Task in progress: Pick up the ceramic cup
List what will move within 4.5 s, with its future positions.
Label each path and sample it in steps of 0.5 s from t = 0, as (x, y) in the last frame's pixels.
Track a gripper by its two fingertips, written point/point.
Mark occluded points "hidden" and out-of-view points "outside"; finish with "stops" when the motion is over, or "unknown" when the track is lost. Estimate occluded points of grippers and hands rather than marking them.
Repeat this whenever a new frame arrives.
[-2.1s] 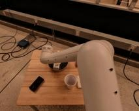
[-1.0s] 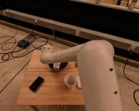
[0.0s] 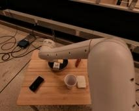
translucent white cup: (71, 81) (71, 81) (71, 81) (71, 81) (71, 81) (70, 81) (69, 79) (69, 76) (69, 73) (68, 73)
robot's right gripper: (61, 64)/(46, 63) (64, 70)/(49, 68) (66, 75)/(50, 72) (67, 80)/(51, 76) (67, 82)/(54, 78) (64, 81)/(60, 80) (63, 80)/(62, 79) (63, 76)/(62, 76) (62, 74)/(61, 74) (62, 74)/(61, 74)

